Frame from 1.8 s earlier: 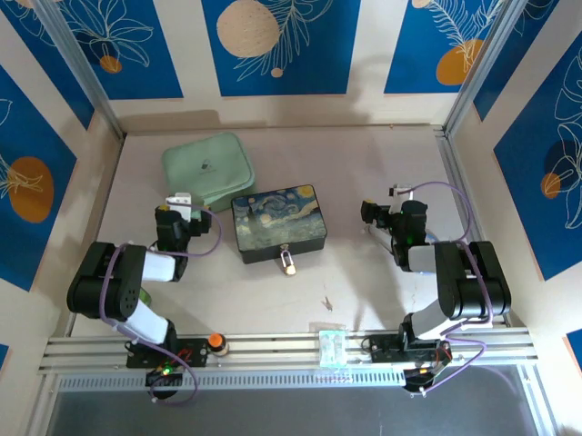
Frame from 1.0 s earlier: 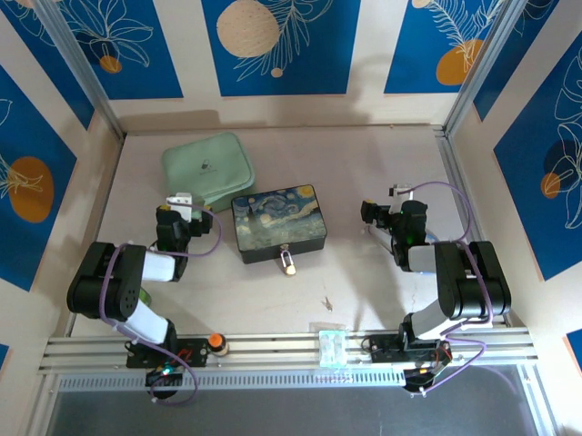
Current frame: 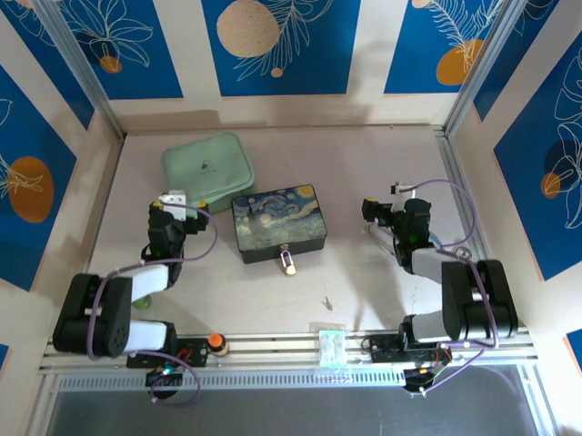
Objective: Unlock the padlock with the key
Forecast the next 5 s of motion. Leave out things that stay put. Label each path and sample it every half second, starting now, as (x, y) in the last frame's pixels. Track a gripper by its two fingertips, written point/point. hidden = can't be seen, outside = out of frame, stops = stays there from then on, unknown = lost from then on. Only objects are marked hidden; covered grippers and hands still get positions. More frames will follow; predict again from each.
small metal key: (327, 303) (327, 303) (327, 303) (327, 303) hidden hidden hidden hidden (298, 273) hidden hidden
robot's left gripper: (166, 202)/(199, 203) (164, 208)/(187, 191) (218, 243)/(242, 232) (248, 267)/(274, 260) (257, 274)/(283, 268) (256, 276)/(281, 269) (253, 276)/(278, 269) (260, 270)/(282, 269) (282, 262)/(292, 263) (289, 257)/(291, 257) (286, 249)/(286, 249)
robot's right gripper: (370, 199)/(401, 199) (380, 186)/(409, 194) (335, 257)/(361, 259) (326, 296)/(343, 294) (324, 306)/(338, 304) (327, 308)/(335, 306) (333, 306)/(334, 306) (324, 295)/(324, 295) (300, 276)/(300, 276) (291, 270)/(291, 270) (287, 263)/(305, 262)

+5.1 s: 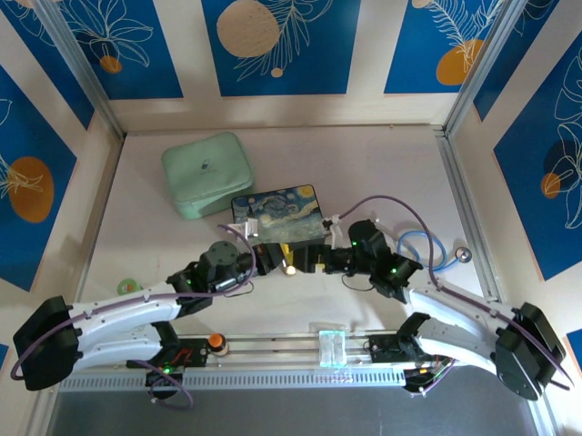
small metal key: hidden hidden (297, 240) (299, 239) (301, 240) (305, 245) (312, 256) (314, 262) (313, 265) (312, 269) (309, 276)
robot's left gripper: (286, 247)/(286, 247) (295, 234)/(295, 234) (294, 230)/(294, 230) (296, 228)/(296, 228) (296, 228)/(296, 228) (271, 236)/(287, 227) (268, 259)/(284, 255) (274, 264)/(292, 263) (282, 269)/(293, 268) (288, 267)/(292, 266) (289, 266)/(291, 265)
robot's right gripper: (290, 256)/(307, 256) (296, 234)/(300, 234) (302, 239)/(304, 239) (301, 238)/(302, 239) (301, 239)/(301, 239) (310, 244)/(310, 244) (318, 261)/(318, 261) (319, 264)/(319, 264) (319, 265)/(319, 266) (315, 270)/(316, 270) (313, 276)/(313, 276)

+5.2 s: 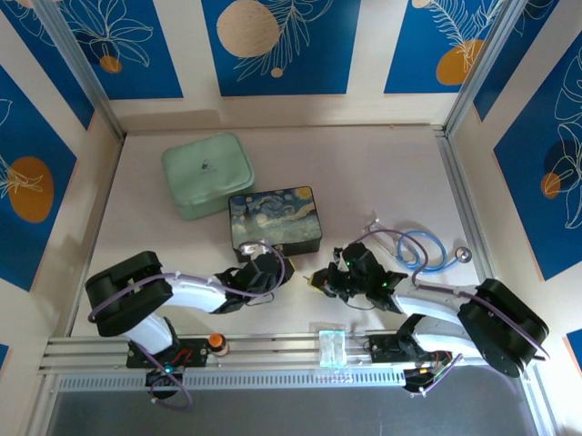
small metal key: (307, 279) (306, 275) (304, 271) (302, 267) (301, 266) (300, 265) (300, 264) stops
robot's right gripper: (311, 281)/(311, 282) (305, 273)/(305, 273) (304, 269)/(304, 269) (306, 270)/(306, 270) (305, 269)/(305, 269) (303, 267)/(303, 267) (301, 265)/(301, 265) stops

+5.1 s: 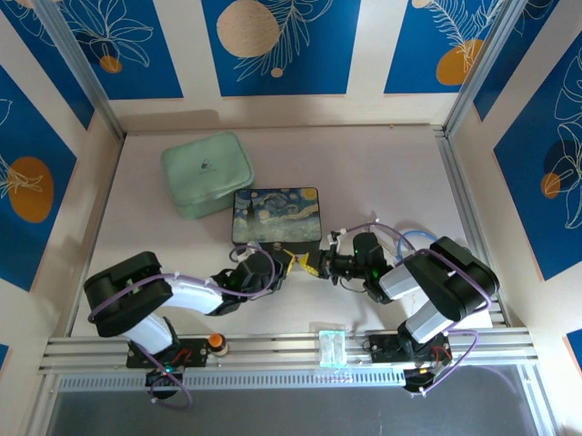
small metal key: (297, 260) (298, 264) (298, 268) (298, 271) (296, 271) (294, 271) (295, 271) (297, 271) (296, 273) (290, 276) (285, 278)
brass padlock: (286, 257) (286, 259) (286, 261) (285, 263) (284, 263) (283, 263) (284, 263) (285, 263) (284, 264) (280, 266) (276, 268)
robot's left gripper: (291, 258)/(292, 256) (287, 261)/(288, 259) (289, 263)/(290, 262) (289, 264)/(290, 262) (288, 265)/(288, 263) (288, 265)/(289, 263) (289, 266)/(290, 264) (290, 266)/(290, 264) (289, 265)/(290, 264) (285, 269)/(286, 268) (279, 269)/(281, 268)
robot's right gripper: (301, 260)/(301, 260) (312, 254)/(319, 257) (308, 266)/(331, 260) (302, 272)/(314, 260) (297, 272)/(303, 264) (297, 270)/(297, 269) (297, 273)/(298, 272) (299, 273)/(303, 270) (300, 271)/(312, 268) (306, 262)/(328, 261) (304, 264)/(327, 264)

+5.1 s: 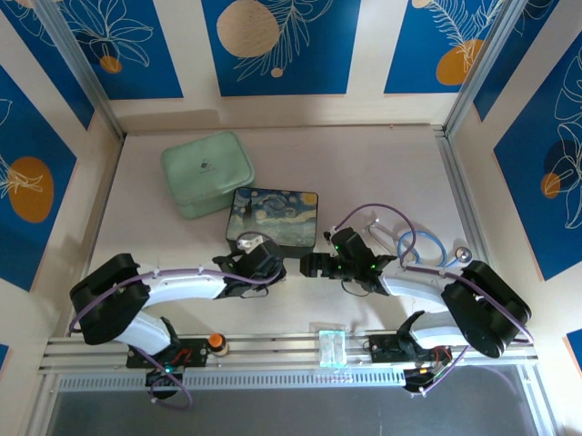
small metal key: (284, 279) hidden hidden hidden hidden hidden hidden hidden hidden (257, 281) (257, 281)
brass padlock: (276, 268) hidden hidden hidden hidden hidden hidden hidden hidden (263, 271) (263, 271)
robot's left gripper: (276, 270)/(279, 268) (270, 270)/(275, 269) (264, 269)/(268, 268) (262, 270)/(269, 270) (263, 272)/(270, 271) (260, 274)/(269, 274) (253, 274)/(261, 275) (253, 276)/(262, 277) (245, 274)/(276, 279) (236, 229)/(266, 245) (249, 226)/(258, 254)
robot's right gripper: (304, 264)/(327, 264) (305, 264)/(327, 264) (305, 264)/(328, 264) (305, 264)/(328, 264) (306, 264)/(329, 264) (306, 264)/(329, 264) (306, 264)/(329, 264) (306, 263)/(329, 264) (303, 265)/(329, 265) (301, 270)/(327, 267) (295, 277)/(319, 271)

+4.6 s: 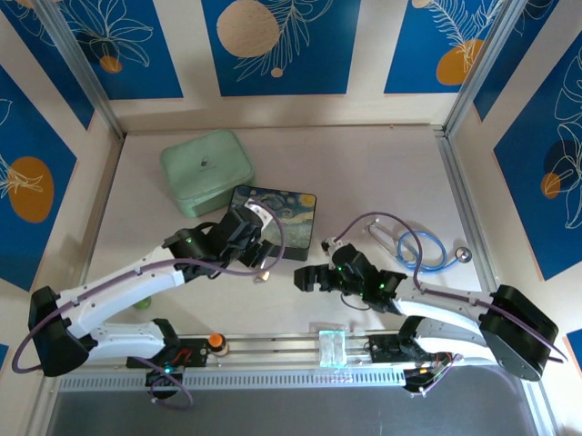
brass padlock: (263, 271) (263, 271) hidden hidden hidden hidden hidden (287, 264) (293, 259) (296, 257) (293, 262)
Starry Night tin box: (269, 223) (269, 223) (269, 223) (269, 223) (270, 223) (271, 224) (281, 227) (284, 225) stops
robot's left gripper: (240, 224)/(264, 242) (248, 226)/(256, 254) (240, 221)/(252, 249) (224, 206)/(247, 226) (222, 207)/(247, 223) (222, 206)/(249, 223) (253, 220)/(272, 245) (264, 233)/(274, 255) (270, 232)/(278, 248) (272, 234)/(280, 250) (272, 238)/(280, 253)
robot's right gripper: (298, 273)/(324, 269) (294, 277)/(318, 271) (267, 275)/(288, 272) (257, 272)/(277, 270) (259, 271)/(276, 269) (266, 271)/(277, 270) (286, 275)/(295, 275) (290, 271)/(298, 271) (292, 267)/(298, 269) stops

